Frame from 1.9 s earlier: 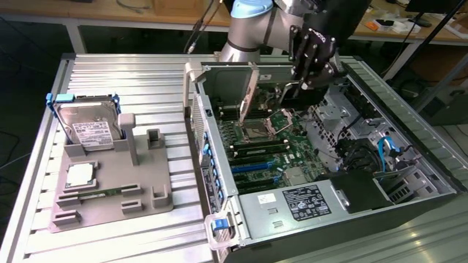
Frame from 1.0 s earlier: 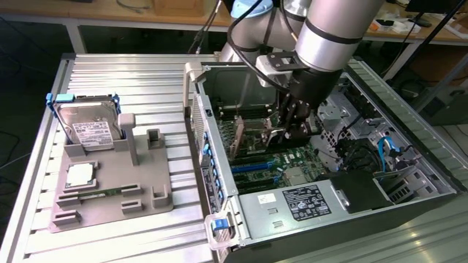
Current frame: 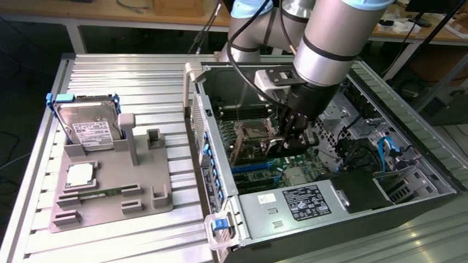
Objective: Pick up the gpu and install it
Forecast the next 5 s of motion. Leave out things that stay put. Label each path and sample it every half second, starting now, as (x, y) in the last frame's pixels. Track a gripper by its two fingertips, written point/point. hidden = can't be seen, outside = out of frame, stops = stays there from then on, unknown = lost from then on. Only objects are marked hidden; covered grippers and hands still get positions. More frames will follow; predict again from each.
graphics card: (268, 145) (266, 148) (264, 150) (263, 152) (261, 154) (259, 155) (257, 156) stops
gripper: (280, 142)/(283, 149) (277, 145)/(280, 152) (273, 147)/(276, 154) (272, 149)/(275, 156) (271, 151)/(274, 158) (268, 152)/(270, 159) (264, 153)/(267, 160) stops

